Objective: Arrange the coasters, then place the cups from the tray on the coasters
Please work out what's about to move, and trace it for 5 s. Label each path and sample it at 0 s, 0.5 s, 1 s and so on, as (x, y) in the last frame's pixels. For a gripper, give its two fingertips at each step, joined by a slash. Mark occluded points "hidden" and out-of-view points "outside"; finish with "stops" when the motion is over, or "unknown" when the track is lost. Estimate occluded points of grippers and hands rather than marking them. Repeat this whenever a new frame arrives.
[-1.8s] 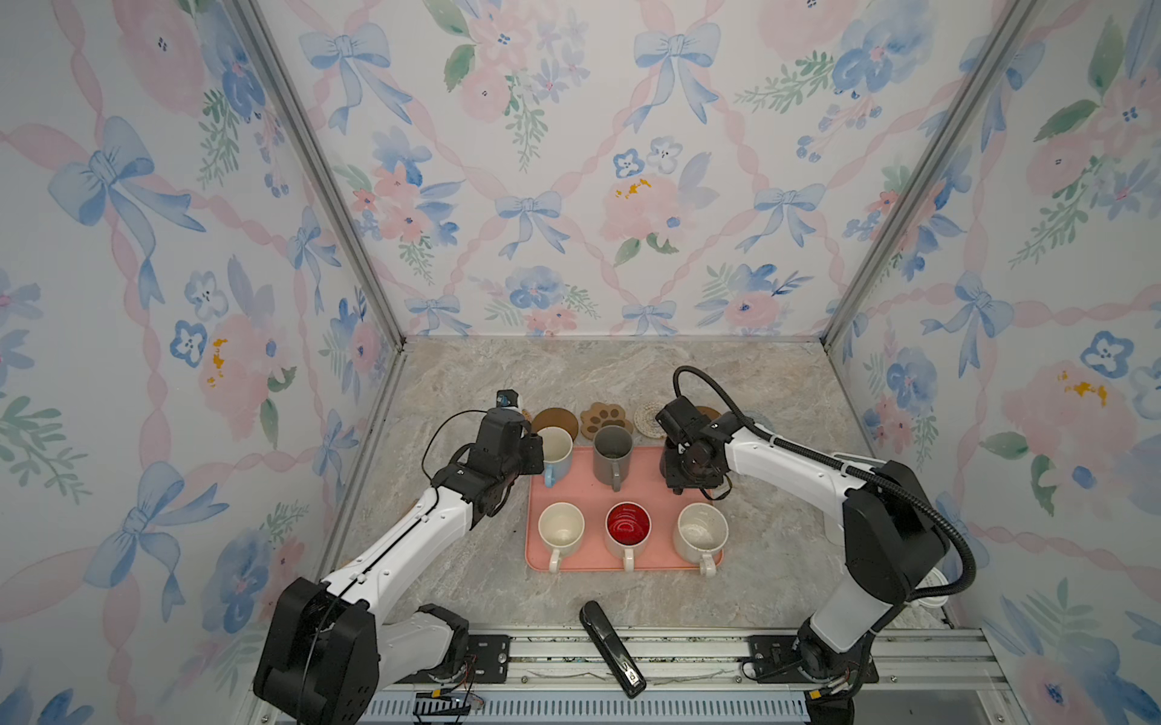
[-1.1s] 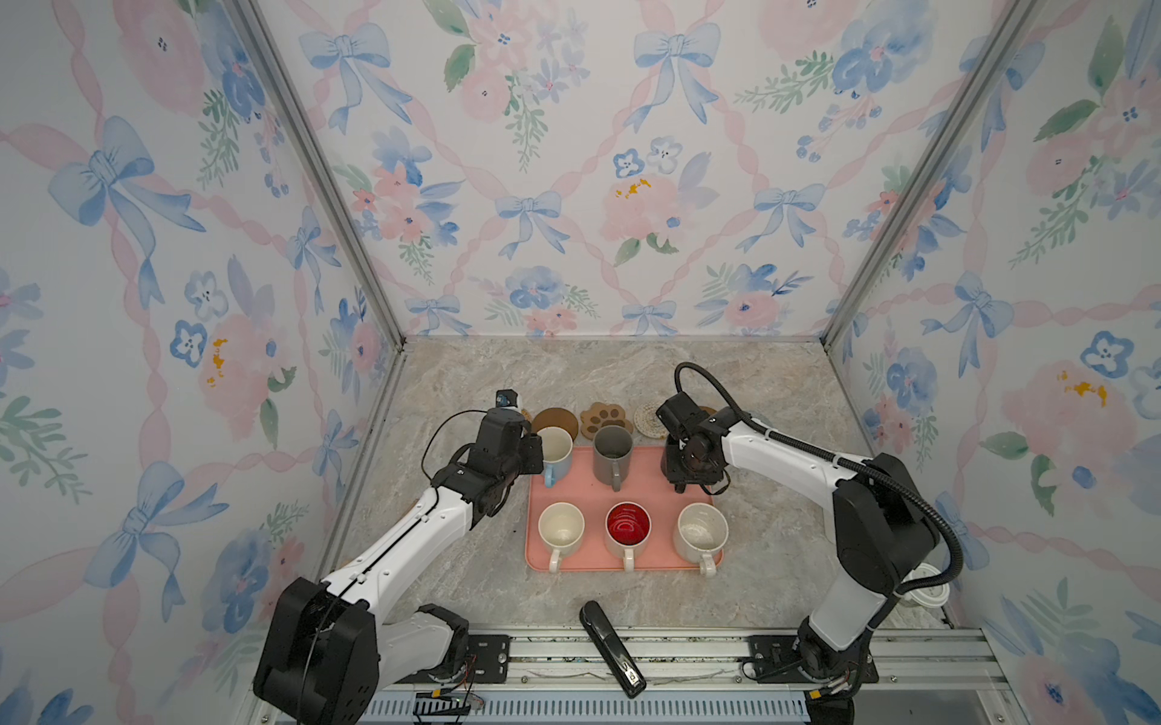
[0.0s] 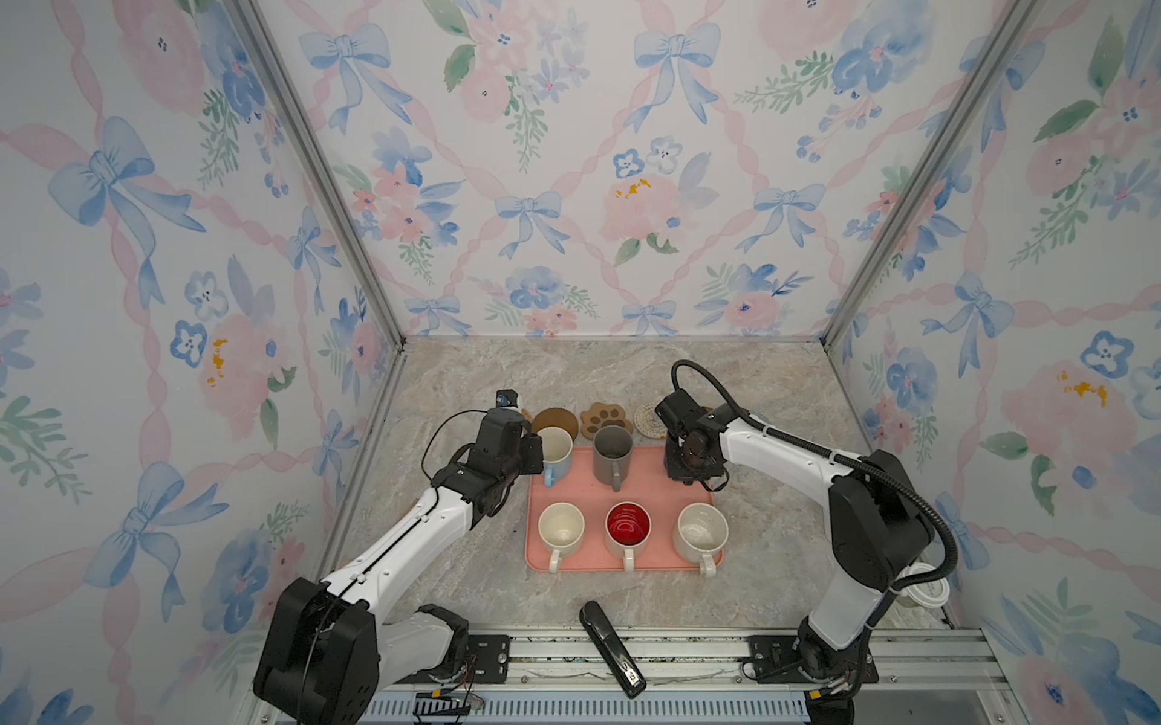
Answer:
black mug: (678, 457) (683, 445) (712, 426) (744, 412) (754, 411) stops
robot's left gripper: (522, 442)/(539, 442) (522, 442)/(539, 442) (523, 442)/(539, 441) (526, 439)/(541, 437) (529, 434)/(545, 433) (529, 434)/(545, 432) (529, 434)/(545, 432) (530, 434)/(546, 433) (530, 434)/(546, 432) (530, 434)/(555, 433) (545, 458)/(569, 458)
robot's right gripper: (683, 471)/(690, 471) (682, 460)/(689, 460) (711, 441)/(718, 441) (744, 427)/(751, 428) (751, 428)/(757, 430) (752, 428)/(758, 429) (751, 433)/(758, 435) (751, 434)/(757, 436) (741, 437)/(765, 441) (744, 418)/(773, 422) (723, 401)/(754, 404)

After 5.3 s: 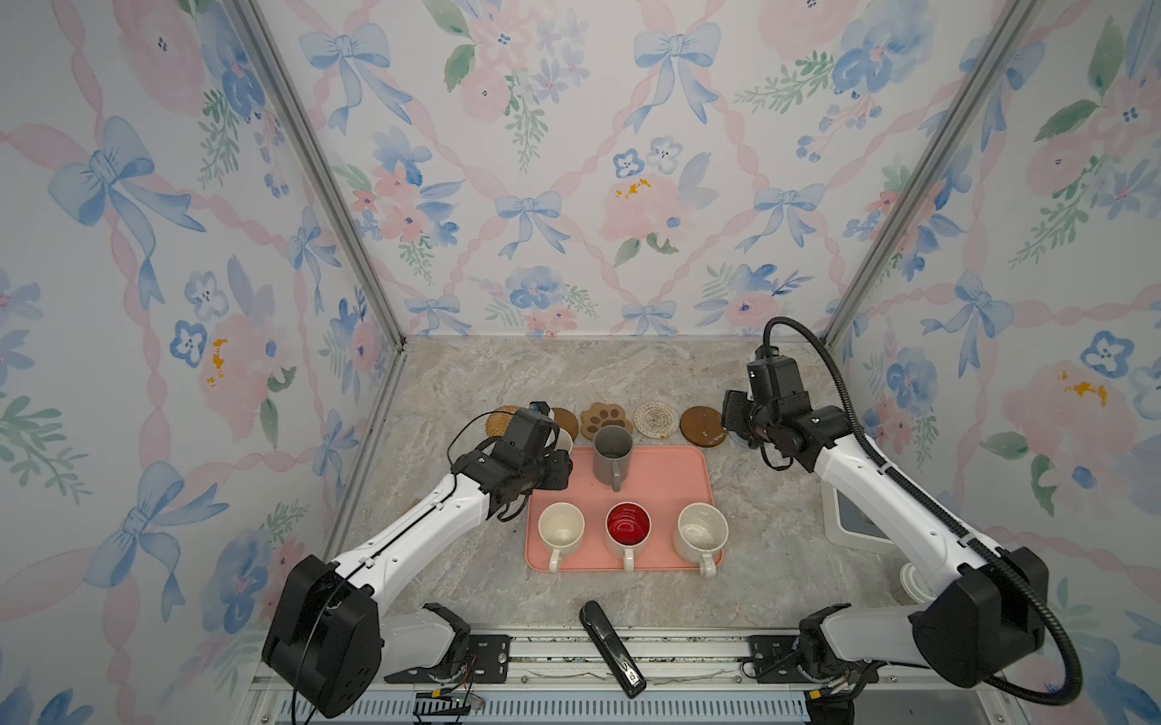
robot's left gripper: (545, 467)/(569, 467) (544, 475)/(563, 475) (544, 473)/(559, 474) (550, 473)/(551, 473) (541, 467)/(543, 467) (523, 437)/(525, 437) (502, 430)/(504, 430) (507, 431)/(508, 431) stops

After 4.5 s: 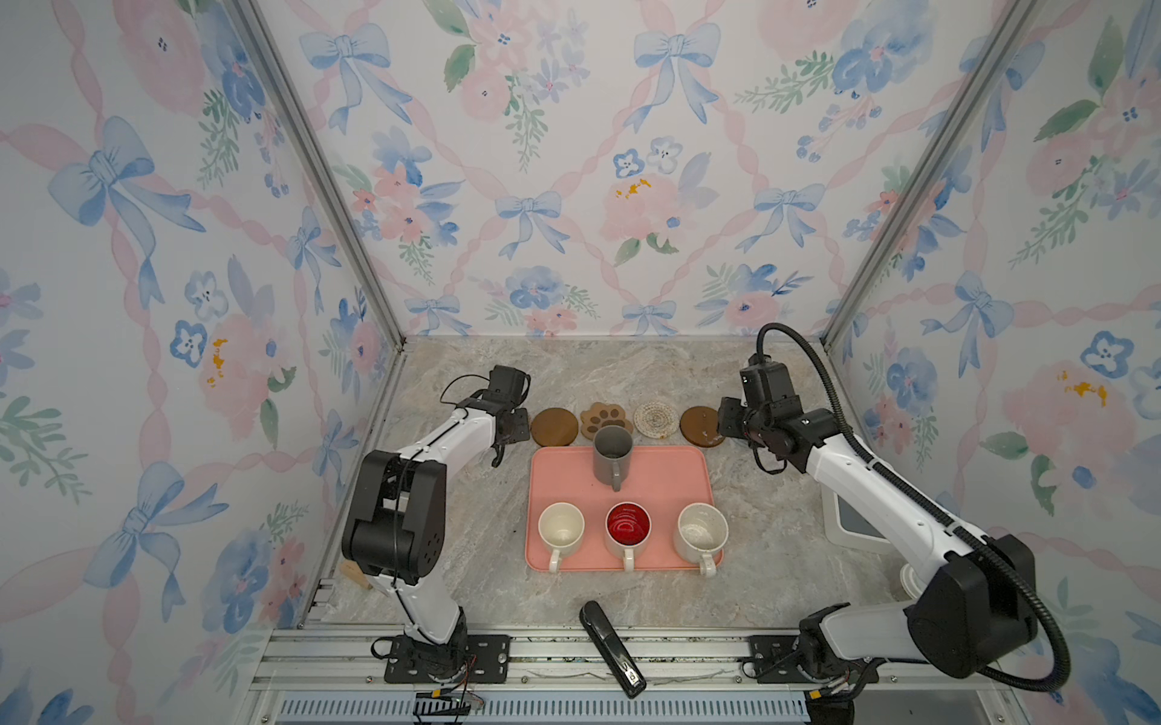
robot's left gripper: (506, 431)/(507, 431) (499, 428)/(515, 426) (494, 417)/(513, 414) (492, 402)/(513, 398) (512, 406)/(534, 404) (516, 408)/(538, 406) (516, 413)/(538, 411) stops
robot's right gripper: (718, 412)/(744, 416) (718, 412)/(744, 416) (718, 422)/(745, 425) (714, 437)/(745, 437) (702, 479)/(733, 475) (702, 531)/(734, 527) (692, 557)/(723, 552) (685, 566)/(717, 562) (686, 565)/(716, 563) (690, 565)/(713, 564) (695, 564)/(714, 563)

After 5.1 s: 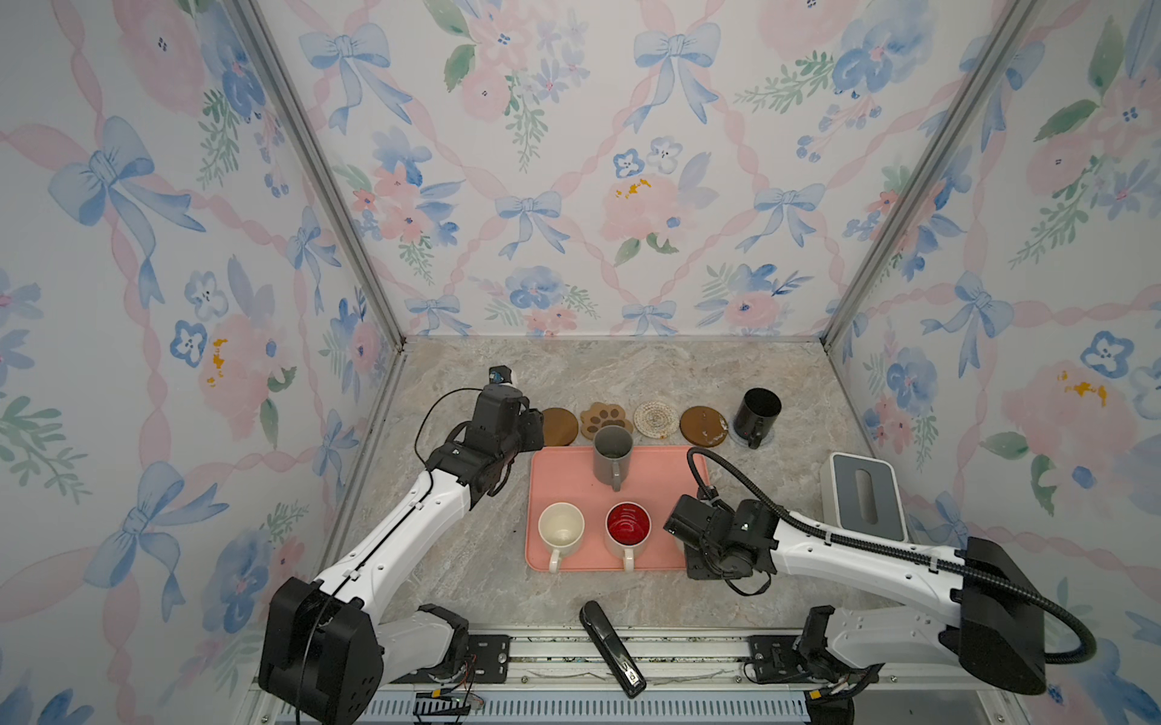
speckled white mug: hidden hidden hidden hidden (698, 504) (698, 478) (700, 444) (702, 417) (702, 409) stops
robot's right gripper: (696, 563)/(713, 562) (700, 563)/(708, 563) (706, 561)/(714, 561) (707, 551)/(715, 550) (701, 535)/(709, 535) (700, 509)/(708, 508) (700, 472)/(707, 471) (699, 440)/(706, 440) (702, 432)/(709, 432) stops

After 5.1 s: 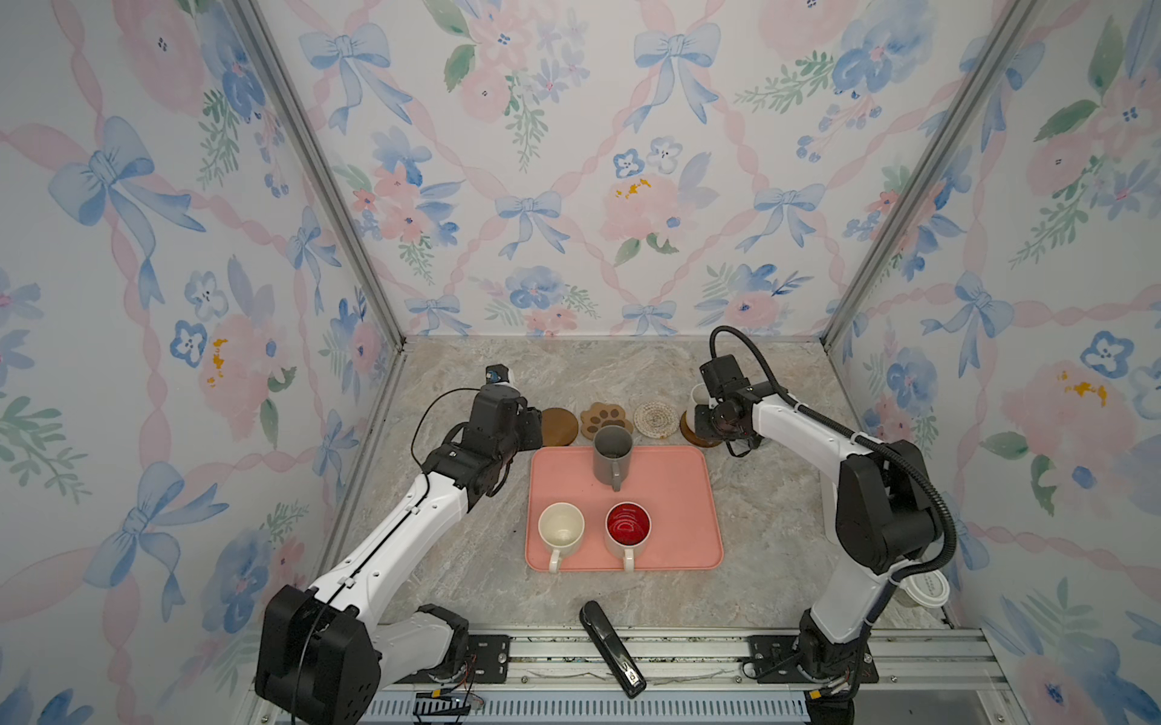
robot's left gripper: (517, 419)/(538, 416) (517, 419)/(538, 416) (517, 419)/(538, 416) (517, 419)/(538, 416) (518, 417)/(539, 414) (558, 435)/(580, 436) (608, 459)/(631, 465) (613, 457)/(637, 460) (605, 463)/(628, 464) (607, 471)/(625, 471) (603, 479)/(621, 479)
robot's right gripper: (707, 429)/(714, 429) (706, 428)/(713, 429) (706, 429)/(713, 429) (704, 432)/(715, 433) (701, 426)/(724, 429) (705, 411)/(734, 414) (679, 385)/(709, 389) (684, 394)/(712, 398) (677, 396)/(703, 400) stops

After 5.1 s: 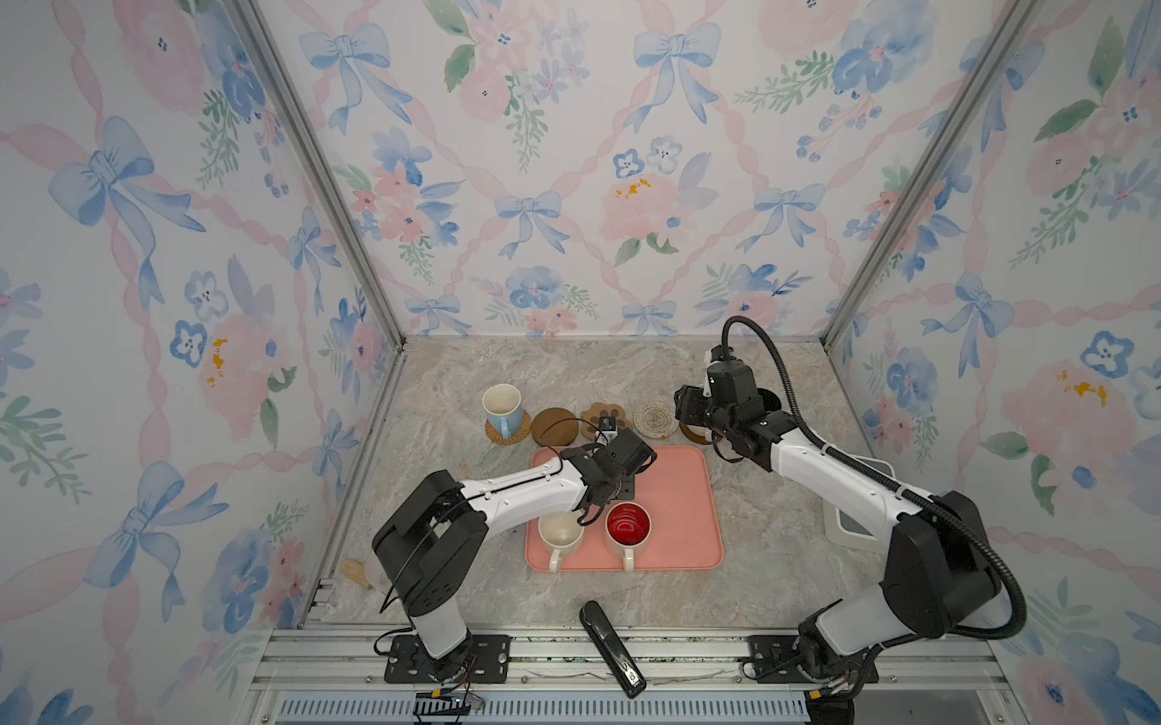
robot's left gripper: (603, 479)/(620, 479) (599, 476)/(615, 475) (602, 475)/(615, 475) (606, 475)/(608, 475) (602, 474)/(605, 474) (595, 468)/(598, 468) (584, 451)/(587, 451) (569, 440)/(572, 440) (565, 429)/(567, 429) stops

